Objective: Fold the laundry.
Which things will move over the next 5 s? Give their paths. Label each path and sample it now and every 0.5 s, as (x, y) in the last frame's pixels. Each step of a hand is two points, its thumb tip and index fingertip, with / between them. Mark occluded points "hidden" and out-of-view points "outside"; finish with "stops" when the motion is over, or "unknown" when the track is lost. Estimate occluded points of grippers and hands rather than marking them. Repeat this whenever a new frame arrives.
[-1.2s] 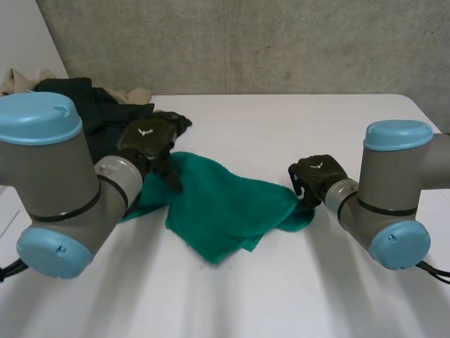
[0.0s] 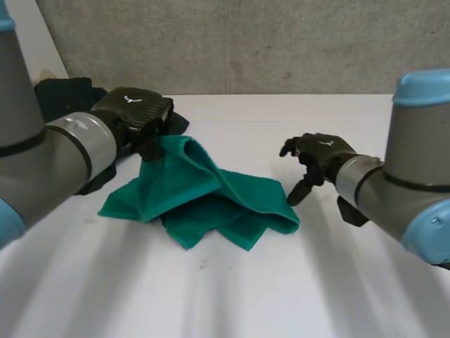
green towel: (202, 194) (193, 179) (207, 173) (233, 186) (218, 111) (215, 173) (215, 172) (229, 147) (241, 167) (214, 92) (218, 104)
left black-gloved robot hand: (159, 155)/(166, 139) (149, 122)/(150, 107) (130, 118)/(131, 102) (135, 155)/(143, 138) (109, 99)/(118, 82) (124, 211)/(143, 171) (141, 210)/(153, 179) (119, 151)/(126, 132) (122, 134)/(134, 121) (101, 61)/(112, 50) (107, 95)/(117, 82)
right black-gloved robot hand: (290, 203)/(281, 155) (287, 221)/(290, 175) (312, 160)/(308, 144) (328, 161)/(313, 143) (323, 116)/(310, 96) (302, 238)/(288, 217) (306, 239)/(292, 219) (344, 174)/(327, 154) (354, 155)/(336, 137) (356, 90)/(344, 69) (345, 129)/(335, 98)

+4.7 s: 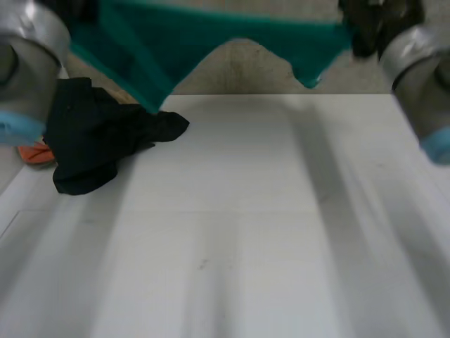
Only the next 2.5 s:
green towel: (200, 48) (230, 141) (233, 161) (230, 158) (257, 226) (260, 77)
left black-gloved robot hand: (88, 21)/(97, 11) (120, 145)/(131, 130) (118, 161)/(127, 147) (112, 154)/(118, 142) (101, 232)/(113, 216) outside
right black-gloved robot hand: (360, 54)/(349, 31) (335, 180)/(325, 142) (320, 211)/(314, 176) (326, 197)/(322, 179) (411, 234)/(395, 226) outside

